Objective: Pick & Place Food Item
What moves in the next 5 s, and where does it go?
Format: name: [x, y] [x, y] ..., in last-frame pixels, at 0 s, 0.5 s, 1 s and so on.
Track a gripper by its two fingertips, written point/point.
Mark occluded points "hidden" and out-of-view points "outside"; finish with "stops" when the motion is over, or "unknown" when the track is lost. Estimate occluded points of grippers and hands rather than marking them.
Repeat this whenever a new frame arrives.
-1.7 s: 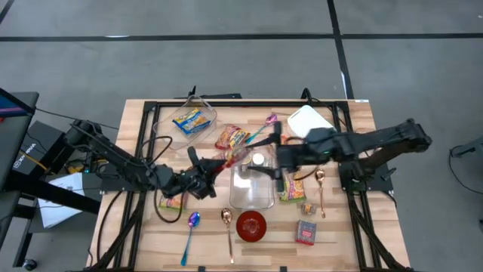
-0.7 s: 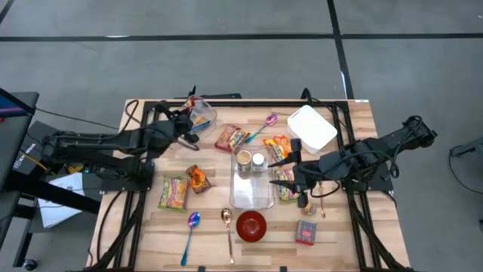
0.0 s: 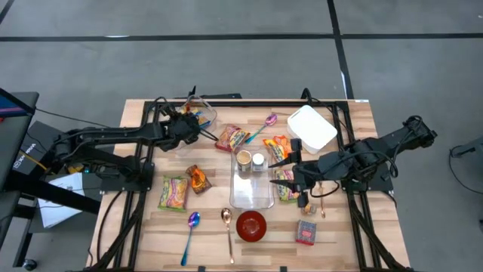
dark red snack bag: [180, 117] [177, 122] [174, 128] [171, 133] stops
robot's left gripper: [185, 113]/[185, 113] [178, 121]/[179, 121] [169, 117]/[175, 121] [178, 112]/[185, 118] [200, 155]/[200, 162] [172, 187]/[172, 195] [167, 210]/[166, 219] [171, 210]/[171, 218] [174, 208]/[174, 216] [171, 205]/[171, 212] [171, 204]/[171, 211]
robot's right gripper: [270, 181]/[269, 168] [269, 177]/[268, 165] [270, 178]/[269, 165] [270, 178]/[269, 166] [274, 179]/[273, 167] [276, 185]/[275, 173] [277, 185]/[276, 173] [279, 189]/[278, 177] stops

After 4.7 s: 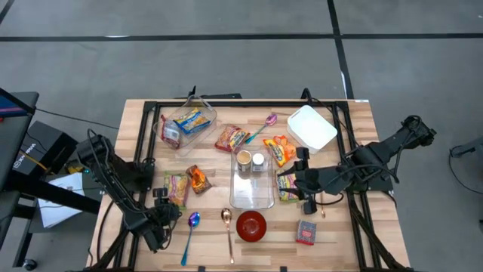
green and pink snack bag: [175, 190] [176, 189] [176, 188] [177, 187] [177, 190] [181, 199] [189, 204] stops
robot's left gripper: [171, 205]/[171, 212] [171, 204]/[171, 211] [171, 202]/[171, 206] [172, 202]/[172, 202] [174, 204]/[174, 204] [181, 216]/[181, 216] [189, 215]/[189, 215] [192, 212]/[192, 212] [188, 225]/[187, 228] [192, 223]/[188, 235] [197, 225]/[195, 234]

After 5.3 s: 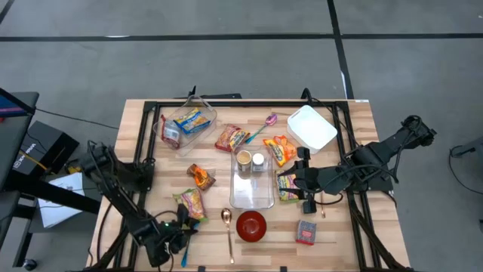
green and pink snack bag: [190, 206] [190, 206] [189, 205] [189, 204] [188, 200] [196, 205] [202, 188] [196, 144] [194, 111] [197, 104] [195, 102]
robot's left gripper: [199, 222]/[197, 230] [195, 222]/[193, 230] [191, 219]/[189, 227] [191, 218]/[190, 224] [188, 214]/[188, 214] [191, 212]/[191, 212] [191, 187]/[191, 187] [190, 134]/[190, 134] [193, 110]/[193, 110] [194, 100]/[194, 100] [187, 97]/[187, 97]

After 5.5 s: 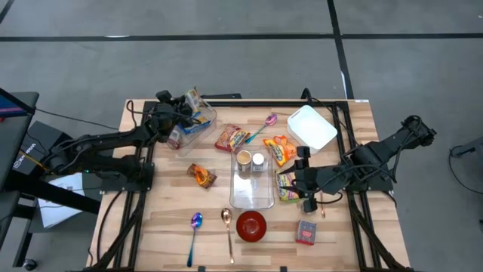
green and pink snack bag: [192, 101] [190, 104] [190, 107] [193, 113] [196, 116] stops
robot's left gripper: [184, 95]/[184, 95] [185, 99]/[185, 99] [186, 105]/[186, 105] [196, 120]/[196, 120] [202, 125]/[204, 128] [196, 116]/[196, 117] [194, 118]/[194, 118] [194, 117]/[194, 117] [198, 109]/[199, 110] [211, 148]/[210, 154] [200, 206]/[196, 212]

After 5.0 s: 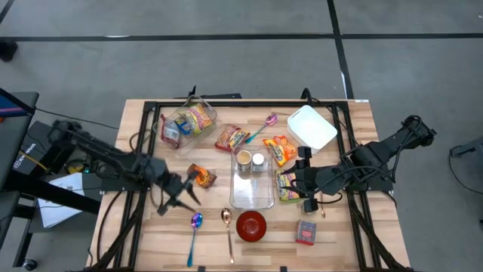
small spice jar: [309, 209] hidden [309, 209] [309, 209] [309, 209] [309, 209] [309, 209] [308, 209] [304, 209] [296, 209] [290, 208]
robot's left gripper: [200, 206]/[196, 212] [191, 216]/[189, 223] [184, 202]/[186, 212] [187, 205]/[189, 214] [187, 205]/[189, 215] [187, 205]/[190, 215] [187, 205]/[190, 215] [188, 205]/[190, 215] [193, 204]/[195, 213] [229, 195]/[227, 204] [276, 205]/[269, 214]
robot's right gripper: [282, 187]/[281, 175] [290, 196]/[289, 186] [316, 205]/[318, 195] [318, 209]/[318, 199] [314, 211]/[316, 198] [314, 213]/[315, 199] [313, 215]/[314, 201] [311, 211]/[312, 200] [308, 212]/[309, 204] [296, 211]/[296, 201] [293, 212]/[291, 203]

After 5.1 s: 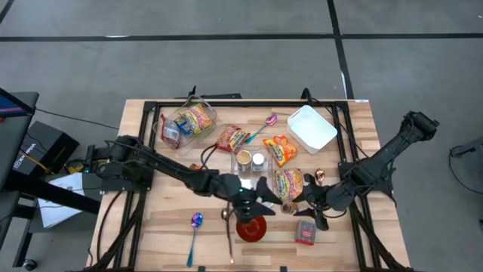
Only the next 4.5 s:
small spice jar: [288, 208] [288, 208] [288, 208] [286, 209] [285, 209] [283, 209] [263, 204] [247, 192] [246, 178] [248, 180]
robot's left gripper: [281, 206]/[274, 215] [289, 211]/[280, 220] [289, 206]/[280, 216] [289, 206]/[280, 216] [287, 207]/[280, 214] [287, 207]/[281, 214] [273, 204]/[266, 211] [245, 188]/[239, 200] [246, 170]/[241, 182] [248, 172]/[243, 183]
robot's right gripper: [294, 213]/[292, 204] [294, 214]/[292, 204] [293, 214]/[290, 204] [289, 212]/[287, 203] [289, 213]/[287, 204] [290, 216]/[286, 203] [289, 216]/[285, 202] [289, 205]/[288, 193] [271, 181]/[274, 175] [260, 182]/[265, 173]

